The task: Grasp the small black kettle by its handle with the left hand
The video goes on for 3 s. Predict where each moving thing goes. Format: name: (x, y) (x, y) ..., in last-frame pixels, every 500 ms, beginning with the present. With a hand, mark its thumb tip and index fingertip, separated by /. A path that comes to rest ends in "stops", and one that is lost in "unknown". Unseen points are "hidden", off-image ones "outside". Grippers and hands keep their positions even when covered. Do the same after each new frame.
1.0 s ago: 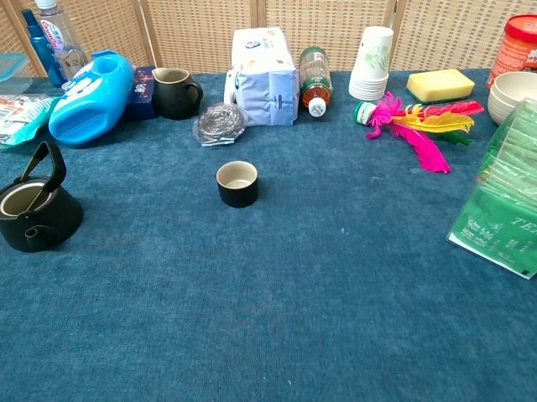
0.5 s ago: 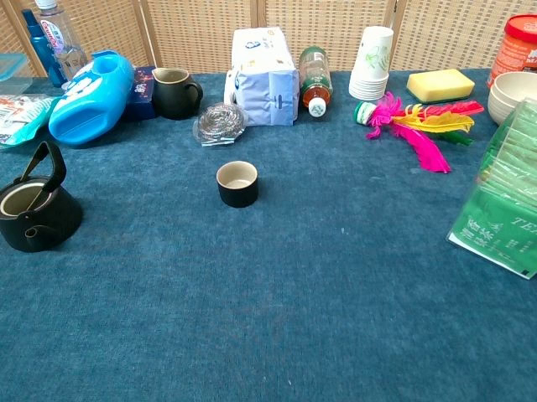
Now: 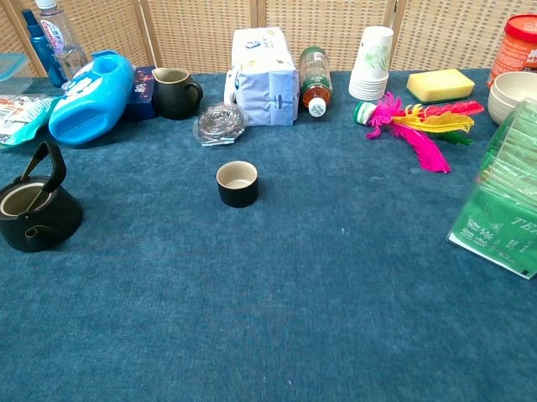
small black kettle: (40, 208) (40, 208) (41, 208) (46, 207) (34, 212) (80, 176) (44, 162)
left robot hand: outside (30, 173)/(79, 74) (76, 179)/(127, 96) (93, 190)/(133, 149) (71, 165)/(49, 154) (54, 126)/(18, 116) (39, 103)/(8, 87)

